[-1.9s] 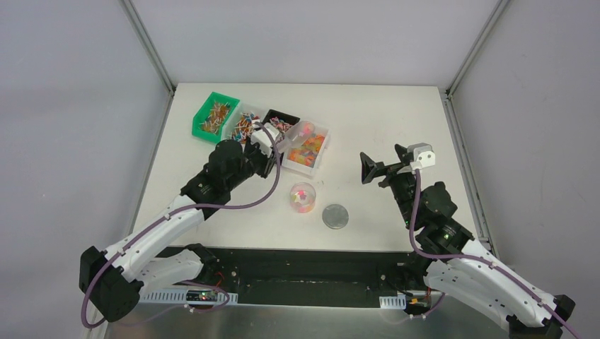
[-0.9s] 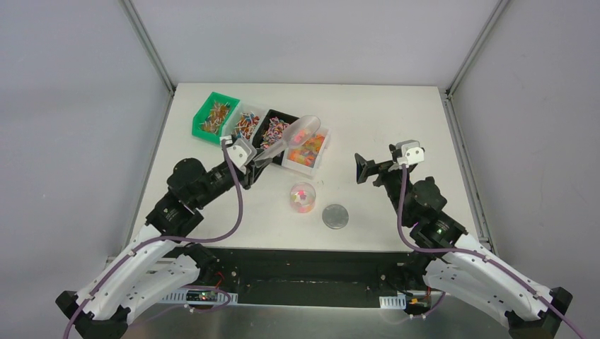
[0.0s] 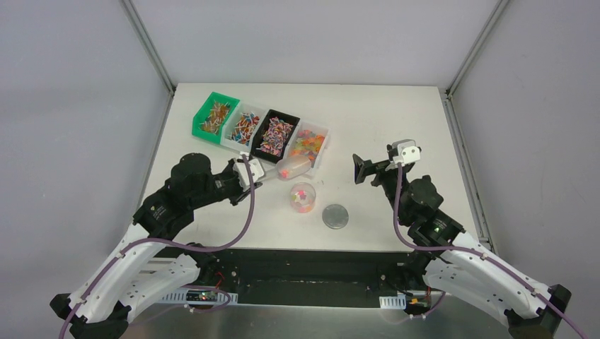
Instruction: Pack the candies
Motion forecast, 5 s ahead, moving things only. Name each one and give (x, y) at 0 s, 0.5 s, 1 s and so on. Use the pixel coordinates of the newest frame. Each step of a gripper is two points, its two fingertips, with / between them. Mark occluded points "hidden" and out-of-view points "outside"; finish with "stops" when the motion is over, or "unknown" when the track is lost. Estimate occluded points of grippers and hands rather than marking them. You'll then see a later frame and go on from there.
clear plastic scoop: (286, 169) (284, 179) (283, 185) (284, 189) (285, 185) (286, 175) (293, 155) (294, 150) (296, 151) (300, 153) (301, 153)
robot's left gripper: (259, 174)/(263, 181) (256, 184)/(259, 190) (256, 187)/(258, 193) (256, 189)/(258, 195) (259, 189)/(260, 195) (262, 179)/(264, 186) (280, 156)/(284, 160) (285, 145)/(290, 148) (286, 147)/(291, 150) (289, 152)/(294, 156) (286, 160)/(290, 163)

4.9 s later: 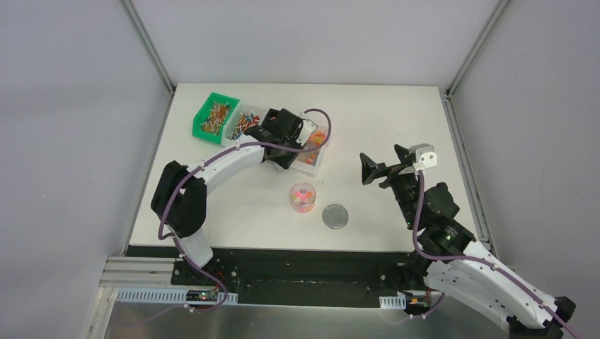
clear plastic scoop: (301, 154) (302, 153) (301, 152) (300, 151) (298, 150) (295, 150) (299, 152) (295, 163) (289, 176) (283, 183) (282, 186)
robot's left gripper: (286, 159)/(291, 163) (284, 163)/(288, 167) (283, 164)/(288, 168) (281, 160)/(286, 163) (280, 159)/(284, 163) (276, 152)/(281, 156) (271, 160)/(275, 165) (262, 174)/(264, 181) (255, 181)/(257, 188) (254, 183)/(256, 189) (255, 186)/(257, 193)

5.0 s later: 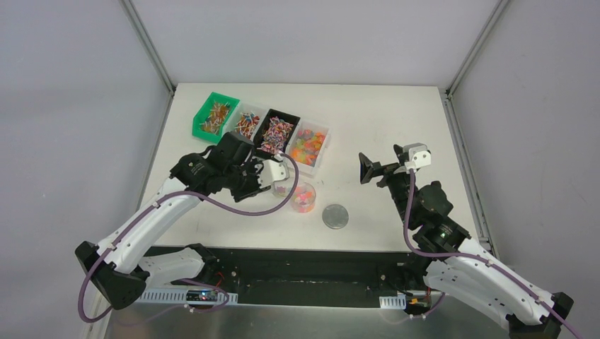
clear plastic scoop: (282, 186) (285, 189) (286, 190) (285, 185) (271, 160) (239, 130) (217, 122) (201, 126) (194, 127) (241, 102) (277, 99)
robot's left gripper: (255, 186)/(257, 193) (259, 190)/(260, 197) (258, 188)/(259, 195) (259, 185)/(260, 191) (258, 161)/(261, 167) (224, 126)/(229, 130) (205, 120)/(210, 123) (180, 133)/(186, 136) (180, 133)/(185, 137) (223, 110)/(228, 114) (251, 111)/(256, 115)
robot's right gripper: (361, 152)/(394, 145) (361, 152)/(394, 145) (360, 152)/(392, 145) (359, 152)/(391, 144) (355, 152)/(387, 144) (357, 151)/(389, 143) (351, 158)/(381, 147) (346, 169)/(372, 154) (343, 170)/(368, 156) (321, 163)/(347, 147) (298, 142)/(318, 113)

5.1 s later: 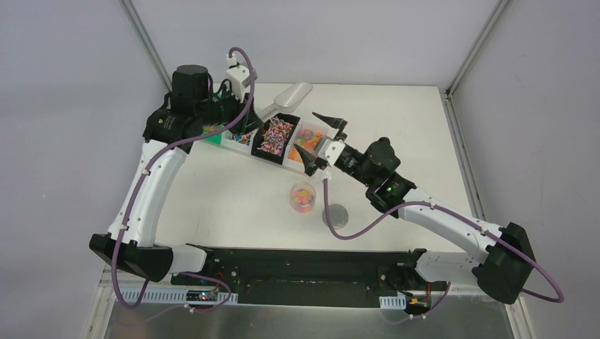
clear plastic scoop: (284, 101) (299, 119) (296, 127) (291, 133) (287, 137) (279, 133) (245, 118) (211, 106) (206, 114) (201, 122) (204, 122)
robot's left gripper: (260, 117)/(264, 121) (273, 133)/(276, 136) (270, 140)/(274, 143) (263, 135)/(269, 140) (262, 132)/(270, 139) (265, 134)/(269, 137) (229, 115)/(235, 118) (193, 104)/(199, 106) (187, 113)/(193, 116) (192, 118)/(197, 121) (197, 120)/(202, 123)
robot's right gripper: (295, 143)/(312, 113) (282, 141)/(289, 115) (278, 135)/(279, 127) (274, 135)/(278, 127) (274, 136)/(277, 128) (274, 141)/(281, 128) (298, 170)/(318, 141) (317, 173)/(341, 147) stops

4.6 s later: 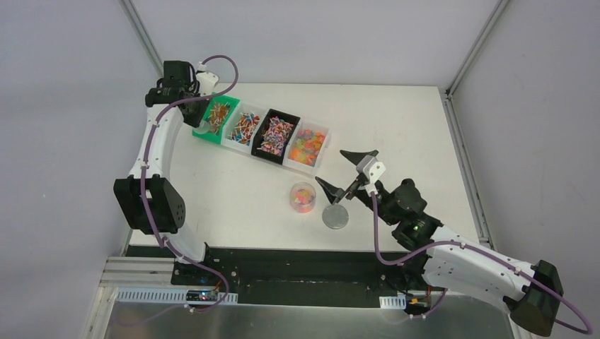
clear plastic scoop: (201, 123) (205, 122) (209, 122) (214, 119) (216, 118) (218, 117) (218, 117) (216, 117) (212, 114) (206, 110) (222, 103)
robot's left gripper: (192, 118)/(197, 121) (198, 120)/(203, 123) (202, 122)/(207, 125) (199, 127)/(204, 130) (200, 135)/(205, 138) (200, 138)/(205, 140) (197, 136)/(202, 138) (197, 139)/(202, 141) (194, 138)/(200, 140) (192, 130)/(198, 131) (205, 122)/(211, 125)
robot's right gripper: (316, 176)/(340, 151) (317, 174)/(341, 150) (316, 173)/(340, 150) (316, 172)/(341, 149) (316, 172)/(341, 149) (316, 172)/(341, 149) (316, 172)/(341, 149) (319, 170)/(345, 147) (321, 170)/(347, 147) (322, 170)/(348, 147) (326, 167)/(353, 144)

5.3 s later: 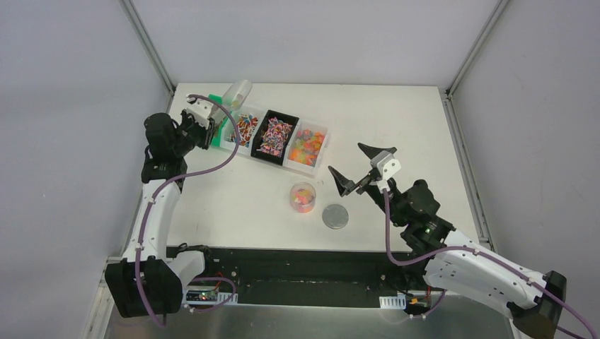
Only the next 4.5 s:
clear plastic scoop: (231, 101) (258, 125) (276, 148) (280, 167) (286, 179) (287, 184) (282, 182) (278, 165) (254, 130) (222, 120)
robot's left gripper: (213, 119)/(218, 122) (239, 132)/(243, 137) (251, 153)/(253, 159) (250, 168)/(251, 174) (259, 177)/(259, 184) (264, 182)/(263, 188) (257, 177)/(257, 184) (257, 164)/(259, 171) (233, 128)/(238, 132) (203, 118)/(208, 121)
robot's right gripper: (330, 165)/(358, 143) (338, 162)/(368, 142) (344, 160)/(375, 140) (347, 160)/(378, 140) (346, 160)/(377, 140) (346, 159)/(378, 140) (349, 157)/(381, 138) (345, 157)/(377, 138) stops

